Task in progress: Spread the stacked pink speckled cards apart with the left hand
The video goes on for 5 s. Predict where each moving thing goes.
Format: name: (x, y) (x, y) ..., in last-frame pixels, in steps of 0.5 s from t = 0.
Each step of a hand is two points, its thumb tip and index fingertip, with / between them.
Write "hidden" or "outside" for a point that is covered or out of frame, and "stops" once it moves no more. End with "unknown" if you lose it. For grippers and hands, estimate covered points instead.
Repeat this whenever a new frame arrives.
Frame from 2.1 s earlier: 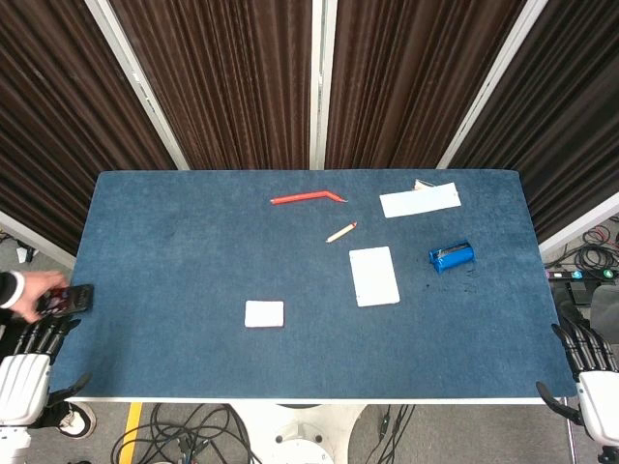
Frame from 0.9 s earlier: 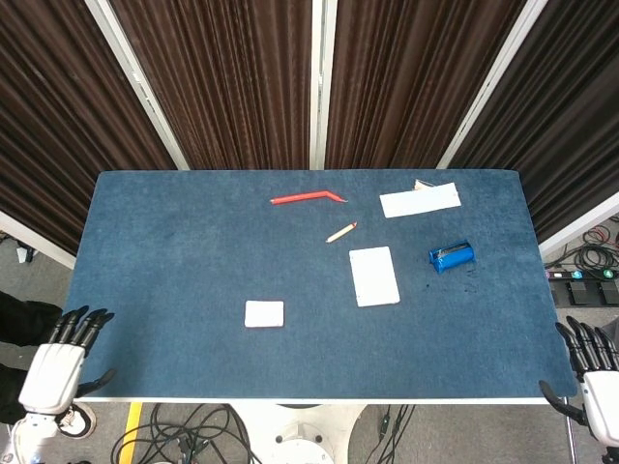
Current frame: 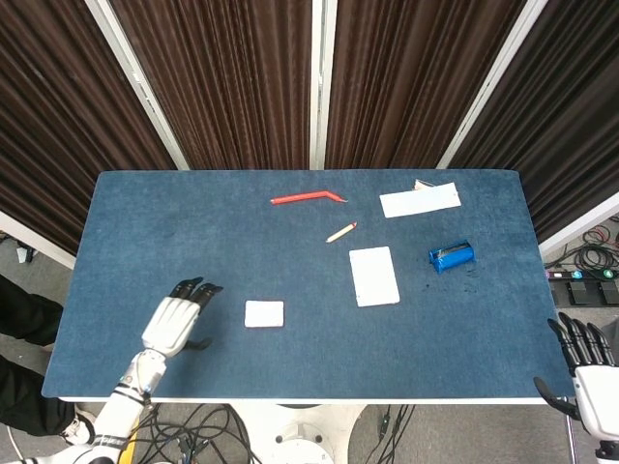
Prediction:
pink speckled cards: (264, 313) (264, 313) (264, 313) (264, 313) (264, 313) (264, 313) (264, 313) (265, 312) (262, 308) (244, 289) (214, 270)
left robot hand: (211, 341)/(222, 288) (244, 342)/(259, 290) (255, 335)/(266, 288) (260, 332)/(269, 287) (263, 331)/(271, 288) (263, 330)/(269, 290) (263, 329)/(268, 292) (264, 329)/(268, 294) (260, 324)/(264, 290) (241, 306)/(242, 272) (212, 288)/(211, 253)
right robot hand: (536, 378)/(549, 320) (540, 377)/(556, 319) (547, 377)/(566, 319) (547, 377)/(564, 319) (545, 376)/(562, 318) (546, 377)/(565, 318) stops

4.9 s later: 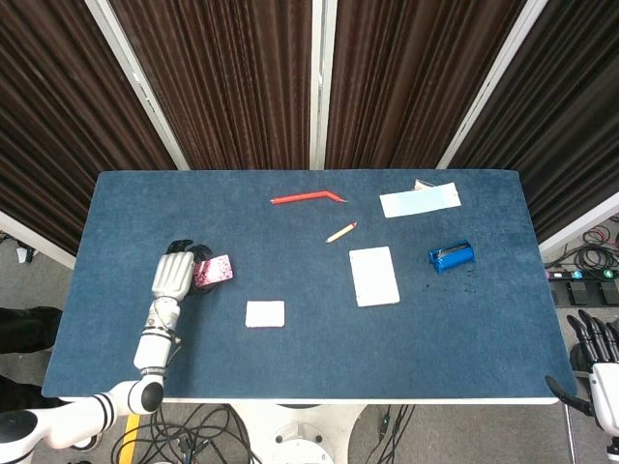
left robot hand: (212, 287)/(210, 254) (213, 291)/(213, 249) (244, 313)/(249, 268) (264, 330)/(270, 284) (265, 331)/(270, 286) (263, 331)/(266, 287) (265, 331)/(267, 287) (267, 331)/(270, 289) (267, 330)/(270, 293) (267, 329)/(268, 294) (269, 322)/(270, 288)
right robot hand: (546, 377)/(567, 316) (548, 378)/(569, 317) (551, 377)/(574, 317) (560, 375)/(587, 316) (562, 375)/(590, 315) stops

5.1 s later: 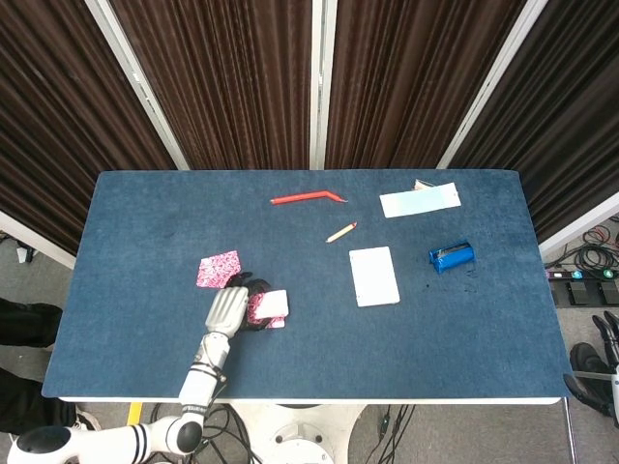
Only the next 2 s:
pink speckled cards: (268, 304) (277, 280) (282, 277) stops
left robot hand: (270, 321)/(270, 287) (279, 297)/(278, 263) (285, 292)/(282, 257) (279, 290)/(275, 237) (200, 296)/(195, 237)

